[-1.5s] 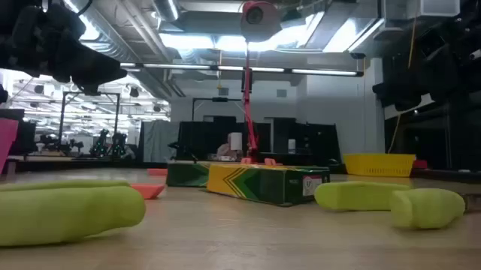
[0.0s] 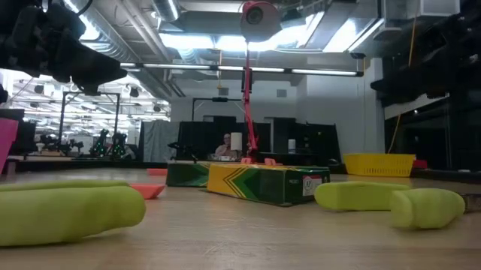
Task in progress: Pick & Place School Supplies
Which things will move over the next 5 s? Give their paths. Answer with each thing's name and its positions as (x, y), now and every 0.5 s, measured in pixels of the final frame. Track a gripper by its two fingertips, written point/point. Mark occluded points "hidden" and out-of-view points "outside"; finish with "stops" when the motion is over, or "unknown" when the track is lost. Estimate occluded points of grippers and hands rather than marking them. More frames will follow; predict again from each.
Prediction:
robot's left gripper: (126, 74)/(120, 67) (126, 74)/(120, 67) (126, 74)/(120, 67) (129, 24)/(124, 7) outside (132, 31)/(130, 24) (126, 89)/(126, 85) (122, 145)/(123, 142) (145, 159)/(144, 160) (148, 162)/(148, 163) (146, 164)/(144, 165)
robot's right gripper: (382, 75)/(369, 81) (378, 50)/(369, 73) (379, 6)/(369, 31) outside outside (385, 20)/(385, 38) (373, 77)/(375, 94) (369, 129)/(375, 142) (365, 153)/(366, 159) (359, 169)/(357, 172) (344, 164)/(342, 165)

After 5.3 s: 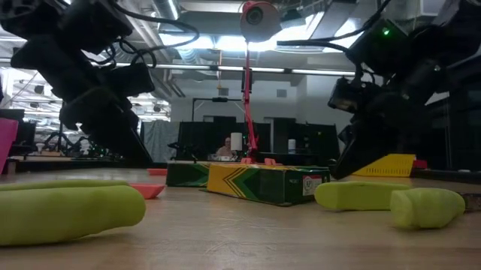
yellow and green crayon box: (203, 174) (200, 164) (197, 154) (195, 146) (195, 146) (203, 146) (212, 146) stops
robot's left gripper: (150, 164)/(149, 165) (171, 180)/(170, 181) (188, 177)/(188, 177) (185, 179)/(185, 179) (182, 177)/(183, 177) (192, 160)/(193, 158) (196, 156)/(198, 155) (196, 157)/(198, 155) (186, 150)/(187, 150) (174, 86)/(170, 84) (191, 76)/(185, 76)
robot's right gripper: (334, 174)/(332, 174) (321, 180)/(319, 181) (306, 166)/(305, 168) (307, 168)/(306, 169) (289, 145)/(288, 148) (260, 109)/(260, 114) (258, 115)/(258, 120) (233, 76)/(235, 83) (231, 75)/(240, 93) (242, 93)/(254, 109) (280, 125)/(295, 137)

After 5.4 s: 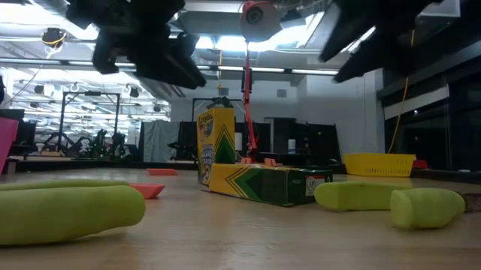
yellow and green crayon box: (216, 146) (216, 146) (217, 146) (217, 146) (218, 146) (221, 142) (194, 125) (123, 96) (52, 68) (18, 64) (8, 76)
robot's left gripper: (204, 85)/(197, 87) (212, 93)/(204, 97) (220, 98)/(213, 103) (219, 101)/(212, 105) (216, 104)/(211, 107) (213, 106)/(213, 106) (213, 80)/(213, 80) (143, 39)/(143, 39) (41, 12)/(41, 12) outside outside
robot's right gripper: (322, 57)/(336, 77) (364, 41)/(378, 62) (373, 39)/(388, 60) (373, 39)/(388, 61) (374, 39)/(388, 61) (374, 38)/(389, 60) (369, 29)/(383, 53) (362, 16)/(376, 42) (355, 14)/(369, 39) (346, 14)/(361, 39) (345, 14)/(360, 39)

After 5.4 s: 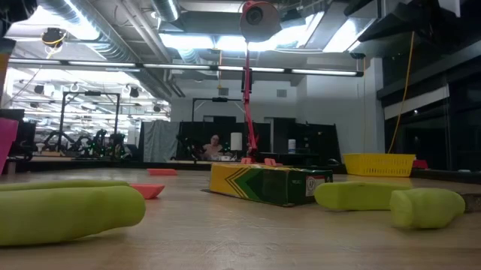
yellow and green crayon box: (0, 86) (0, 104) (0, 119) stops
robot's left gripper: outside outside outside (39, 60)/(29, 51) (136, 52)/(137, 43) (170, 81)/(173, 76) (168, 76)/(171, 71) stops
robot's right gripper: (344, 10)/(357, 35) (344, 8)/(357, 34) (346, 0)/(358, 28) (344, 1)/(357, 29) (304, 41)/(321, 67) (266, 102)/(282, 119) (276, 142)/(286, 150) (276, 146)/(277, 147) (292, 176)/(293, 176) (274, 149)/(274, 149) (276, 157)/(276, 157)

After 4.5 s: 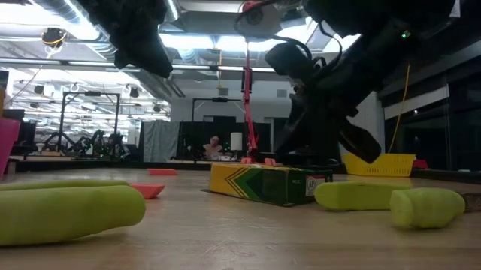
robot's left gripper: (168, 76)/(171, 71) (168, 76)/(171, 71) (169, 76)/(172, 72) (169, 76)/(172, 72) (165, 79)/(168, 76) (165, 80)/(167, 77) (176, 76)/(177, 69) (216, 95)/(217, 86) (246, 97)/(248, 89) (257, 99)/(258, 91) (260, 94)/(261, 84)
robot's right gripper: (274, 149)/(274, 149) (276, 157)/(276, 157) (289, 166)/(289, 166) (274, 147)/(274, 147) (269, 163)/(269, 163) (282, 177)/(282, 177) (280, 175)/(280, 175) (279, 173)/(279, 173) (277, 170)/(277, 170) (275, 167)/(275, 167) (275, 164)/(275, 164)

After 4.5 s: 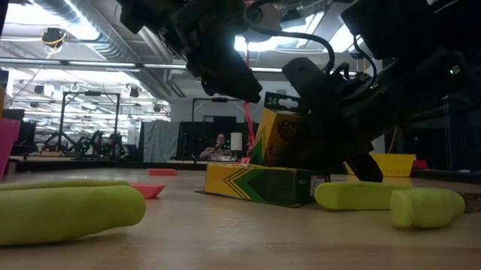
yellow and green crayon box: (280, 143) (277, 144) (275, 142) (269, 134) (249, 112) (167, 38) (93, 0) hidden hidden hidden hidden
robot's left gripper: (257, 99)/(258, 91) (260, 94)/(261, 84) (263, 112)/(265, 104) (261, 115)/(261, 114) (245, 89)/(245, 89) (157, 0)/(157, 0) outside outside outside outside outside
robot's right gripper: (275, 167)/(275, 167) (275, 164)/(275, 164) (273, 161)/(273, 161) (273, 160)/(273, 160) (272, 134)/(272, 134) (278, 118)/(278, 118) (277, 119)/(277, 119) (269, 108)/(269, 108) stops

